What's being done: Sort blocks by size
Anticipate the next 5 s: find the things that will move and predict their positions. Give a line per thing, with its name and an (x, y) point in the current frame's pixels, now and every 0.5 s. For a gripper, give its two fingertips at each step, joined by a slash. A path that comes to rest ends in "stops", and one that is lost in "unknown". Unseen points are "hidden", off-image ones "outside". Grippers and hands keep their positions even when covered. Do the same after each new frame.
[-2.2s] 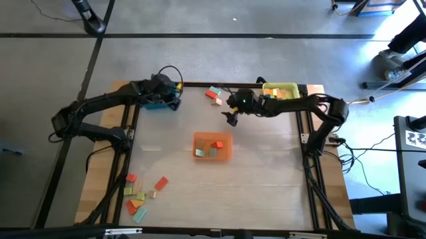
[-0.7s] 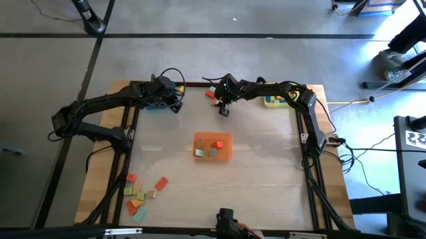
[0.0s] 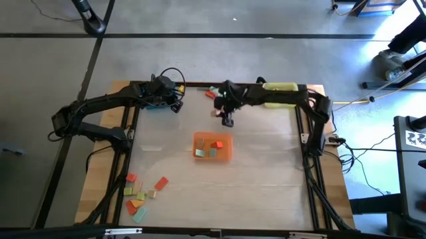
small wooden cube: (216, 114) (210, 137) (209, 140) stops
long light teal block: (215, 90) (215, 90) (215, 90) (215, 90) (215, 90) (217, 91) (226, 96) (235, 104) (238, 105) stops
robot's left gripper: (172, 93)/(177, 97) (172, 93)/(177, 97) (172, 94)/(177, 98) (172, 94)/(177, 98) (172, 94)/(177, 98) (172, 94)/(177, 98) (173, 93)/(178, 97) (173, 93)/(178, 97) (174, 94)/(179, 98) (181, 99)/(185, 104) (181, 100)/(185, 105)
robot's right gripper: (217, 117)/(217, 112) (211, 139)/(210, 133) (210, 143)/(209, 135) (218, 108)/(220, 98) (220, 85)/(221, 82) (216, 88)/(216, 88) (221, 91)/(221, 91) (238, 104)/(238, 104) (238, 103)/(238, 103) (238, 106)/(238, 105) (238, 113)/(243, 105)

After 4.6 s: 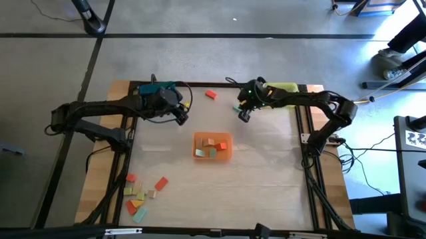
long light teal block: (238, 108) (238, 108) (232, 107) (227, 106) (222, 104) (216, 109) (214, 112) (214, 112) (206, 109) (193, 105) (173, 97)
robot's left gripper: (181, 100)/(185, 105) (181, 100)/(185, 105) (182, 100)/(186, 105) (180, 105)/(184, 111) (181, 97)/(185, 102) (187, 99)/(194, 102) (199, 106)/(204, 109) (207, 109)/(212, 112) (209, 109)/(212, 111) (206, 108)/(207, 109) (157, 93)/(159, 93)
robot's right gripper: (239, 108)/(240, 106) (238, 113)/(242, 105) (237, 112)/(239, 108) (235, 106)/(237, 102) (220, 107)/(221, 102) (214, 111)/(214, 106) (211, 115)/(211, 109) (210, 114)/(211, 109) (210, 115)/(210, 109) (212, 116)/(214, 105) (222, 114)/(224, 103)

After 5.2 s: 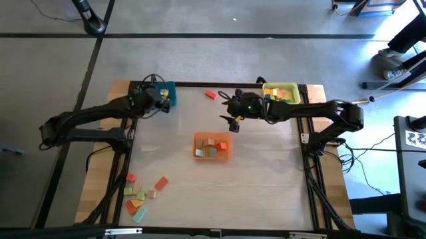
robot's left gripper: (158, 95)/(159, 95) (155, 93)/(157, 93) (159, 94)/(161, 95) (158, 91)/(160, 92) (159, 89)/(161, 90) (158, 89)/(164, 91) (173, 93)/(178, 98) (185, 107)/(189, 115) (180, 135)/(181, 147) (168, 168)/(173, 178) (159, 180)/(166, 190)
robot's right gripper: (220, 115)/(222, 104) (218, 114)/(221, 102) (221, 116)/(223, 105) (227, 120)/(229, 109) (225, 114)/(228, 104) (224, 111)/(227, 101) (225, 113)/(228, 103) (225, 116)/(228, 105) (225, 120)/(227, 110) (225, 123)/(227, 112) (226, 124)/(228, 114)

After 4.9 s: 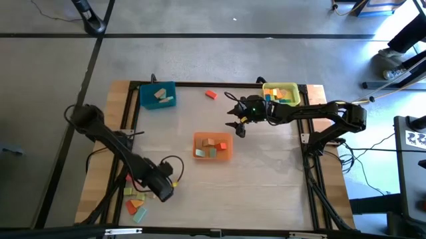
robot's left gripper: (159, 181)/(166, 190) (159, 181)/(164, 188) (161, 182)/(164, 186) (168, 158)/(170, 162) (170, 116)/(174, 119) (160, 90)/(164, 92) (157, 84)/(162, 87) (159, 85)/(167, 90) (176, 120)/(180, 128) (183, 132)/(185, 142) (176, 158)/(175, 168)

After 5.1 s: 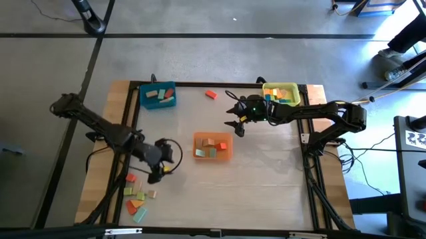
small wooden cube: (152, 194) hidden hidden hidden hidden (180, 158) (198, 134) (208, 127) (215, 127) (217, 127) (218, 124)
robot's left gripper: (173, 164)/(172, 173) (162, 184)/(160, 193) (154, 190)/(152, 200) (153, 190)/(152, 199) (159, 188)/(158, 193) (180, 154)/(180, 160) (199, 130)/(200, 136) (211, 126)/(212, 131) (219, 128)/(219, 132) (219, 126)/(220, 131) (217, 120)/(218, 125)
robot's right gripper: (224, 123)/(227, 112) (224, 123)/(226, 112) (224, 123)/(227, 113) (224, 123)/(227, 113) (225, 121)/(227, 111) (221, 123)/(221, 111) (216, 131)/(216, 118) (212, 135)/(213, 123) (209, 135)/(211, 123) (209, 132)/(210, 126) (209, 128)/(211, 121)

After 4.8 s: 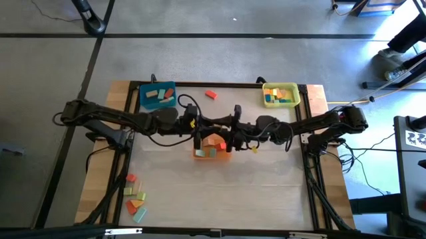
small wooden cube: (218, 125) (218, 122) (236, 102) hidden hidden hidden hidden (280, 97) stops
robot's left gripper: (218, 122)/(219, 126) (212, 117)/(213, 126) (177, 104)/(183, 113) (175, 112)/(181, 121) (176, 113)/(182, 122) (176, 114)/(182, 122) (174, 136)/(179, 145) (147, 167)/(152, 176) (139, 175)/(138, 186) (133, 171)/(130, 182) (133, 173)/(131, 181)
robot's right gripper: (209, 129)/(210, 123) (211, 122)/(213, 116) (230, 101)/(232, 96) (261, 84)/(265, 79) (274, 92)/(279, 90) (273, 96)/(282, 90) (245, 102)/(252, 92) (226, 122)/(229, 110) (222, 132)/(223, 119) stops

